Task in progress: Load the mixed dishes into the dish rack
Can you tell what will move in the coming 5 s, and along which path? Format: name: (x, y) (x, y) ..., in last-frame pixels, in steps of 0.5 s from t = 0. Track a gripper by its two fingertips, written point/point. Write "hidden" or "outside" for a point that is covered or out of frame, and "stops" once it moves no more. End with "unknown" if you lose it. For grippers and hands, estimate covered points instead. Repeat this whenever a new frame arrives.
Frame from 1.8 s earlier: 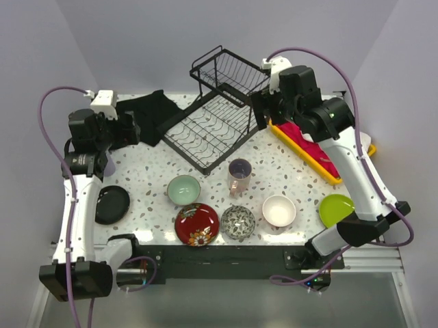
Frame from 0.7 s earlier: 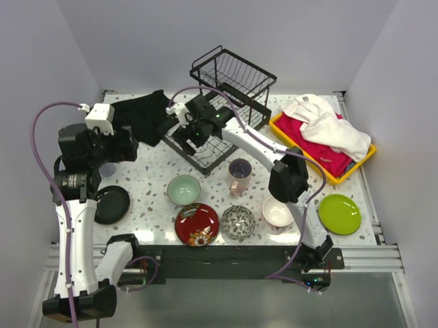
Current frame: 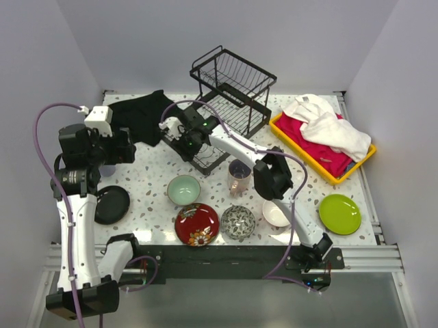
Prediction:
pink mug: (240, 176) (240, 176) (241, 178) (246, 181) (253, 181) (255, 180) (256, 180) stops
robot's left gripper: (107, 146)/(134, 147) (106, 149)/(133, 150) (106, 152)/(134, 154) (110, 155)/(137, 156) (116, 154)/(141, 156) (124, 152)/(147, 158) (142, 124)/(164, 140) (209, 151)/(219, 170) (243, 159)/(248, 177) (265, 169)/(267, 189) (265, 172)/(267, 189)
robot's right gripper: (185, 160)/(190, 151) (193, 159)/(193, 159) (197, 163)/(197, 162) (209, 174)/(209, 173) (220, 171)/(220, 171) (234, 174)/(233, 166) (231, 148)/(239, 130) (279, 152)/(297, 145) (295, 162)/(314, 162) (298, 154)/(316, 157) (297, 156)/(314, 159)

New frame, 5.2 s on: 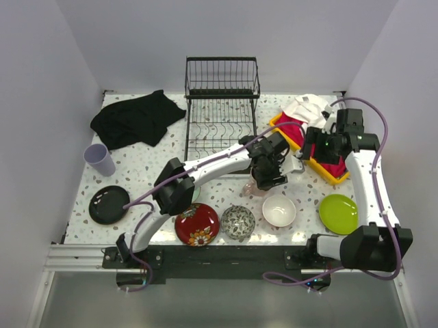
pink mug: (260, 181) (260, 180) (249, 120) (251, 101) (261, 95) (260, 93) (259, 90) (260, 94) (261, 97) (255, 110) (245, 128)
robot's left gripper: (266, 177)/(268, 190) (266, 185)/(266, 188) (256, 121)/(258, 124) (251, 98)/(253, 100) (264, 94)/(266, 95) (263, 90)/(264, 91) (262, 86)/(264, 87) (262, 89)/(264, 90) (262, 96)/(263, 96) (240, 119)/(246, 123) (225, 121)/(232, 126)
robot's right gripper: (299, 157)/(316, 161) (302, 157)/(320, 161) (292, 135)/(308, 139) (275, 107)/(277, 114) (266, 114)/(265, 119) (264, 118)/(264, 123) (263, 114)/(264, 121) (255, 111)/(255, 117) (259, 116)/(259, 119) (263, 119)/(265, 122) (248, 135)/(251, 136)

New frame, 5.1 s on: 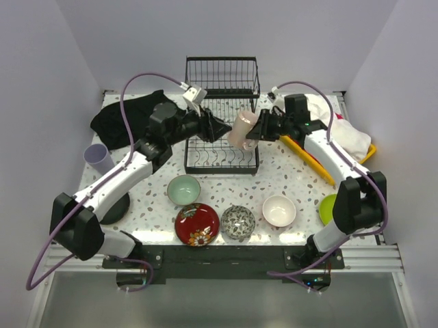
pink mug: (244, 131) (235, 133) (234, 131) hidden hidden (240, 120) (240, 113) (241, 108) (242, 105) stops
robot's left gripper: (223, 121)/(231, 127) (206, 113)/(215, 119) (191, 111)/(203, 117) (168, 101)/(183, 108) (151, 109)/(166, 115) (140, 111)/(156, 115) (136, 111)/(152, 115) (135, 112)/(151, 115) (121, 112)/(140, 118) (117, 136)/(131, 143) (104, 148)/(118, 153)
robot's right gripper: (247, 136)/(251, 137) (238, 141)/(242, 139) (231, 137)/(246, 131) (248, 136)/(249, 136) (230, 150)/(230, 150) (235, 138)/(235, 137) (234, 128)/(235, 128) (233, 117)/(233, 117) (217, 137)/(220, 123) (214, 170)/(222, 159) (218, 175)/(226, 165)

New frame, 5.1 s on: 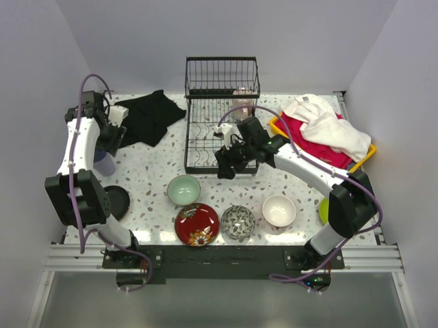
lavender cup: (101, 161) (102, 161) (112, 140) (130, 125) (155, 123) (180, 121) (192, 120) (199, 126) (211, 133) (211, 124) (209, 116)
robot's left gripper: (102, 150)/(115, 155) (107, 157)/(111, 158) (111, 159)/(111, 159) (140, 143)/(140, 144) (173, 134)/(173, 135) (184, 135)/(184, 135) (190, 136)/(190, 137) (180, 157)/(184, 173) (134, 147)/(152, 165) (145, 156)/(164, 172) (142, 163)/(162, 178)
robot's right gripper: (218, 176)/(227, 166) (219, 174)/(227, 164) (207, 157)/(216, 147) (204, 122)/(213, 128) (195, 112)/(202, 127) (192, 109)/(200, 127) (190, 111)/(195, 125) (193, 122)/(201, 125) (204, 138)/(216, 127) (205, 133)/(218, 122) (201, 118)/(216, 109)

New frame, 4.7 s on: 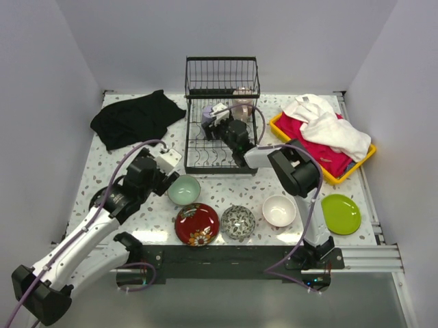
lavender cup: (210, 121) (209, 112) (212, 111) (212, 112) (210, 110) (210, 107) stops
robot's left gripper: (143, 161)/(163, 177) (142, 165)/(162, 179) (142, 164)/(162, 179) (141, 162)/(162, 177) (141, 165)/(162, 179) (142, 165)/(162, 179) (149, 162)/(168, 180) (171, 180)/(177, 198) (187, 176)/(196, 185) (194, 187)/(203, 194) (195, 191)/(204, 197)
robot's right gripper: (203, 124)/(217, 114) (200, 114)/(215, 106) (203, 121)/(221, 110) (215, 127)/(219, 124) (211, 124)/(211, 124) (208, 117)/(208, 117) (200, 137)/(207, 127) (230, 170)/(242, 152) (270, 162)/(290, 149) stops

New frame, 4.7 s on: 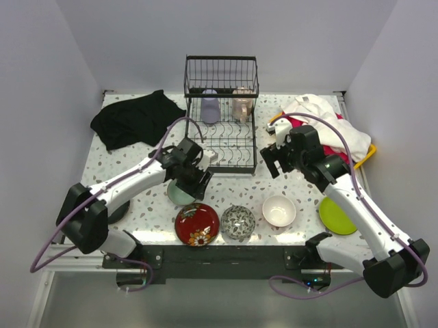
pale green bowl: (183, 190) (182, 190) (181, 190) (173, 180) (166, 159) (209, 134) (242, 138) (247, 141) (247, 144) (242, 148) (240, 150)
robot's left gripper: (193, 192)/(203, 198) (198, 187)/(205, 193) (193, 192)/(198, 197) (187, 194)/(187, 195) (176, 165)/(177, 165) (217, 138)/(218, 139) (244, 143)/(244, 144) (248, 142)/(249, 142) (249, 144)/(249, 144) (246, 146)/(247, 146) (244, 152)/(246, 151)
robot's right gripper: (268, 165)/(288, 152) (269, 167)/(288, 153) (268, 166)/(288, 151) (267, 162)/(286, 147) (268, 146)/(289, 132) (272, 145)/(293, 131) (291, 141)/(314, 130) (293, 144)/(316, 132) (294, 145)/(317, 134) stops

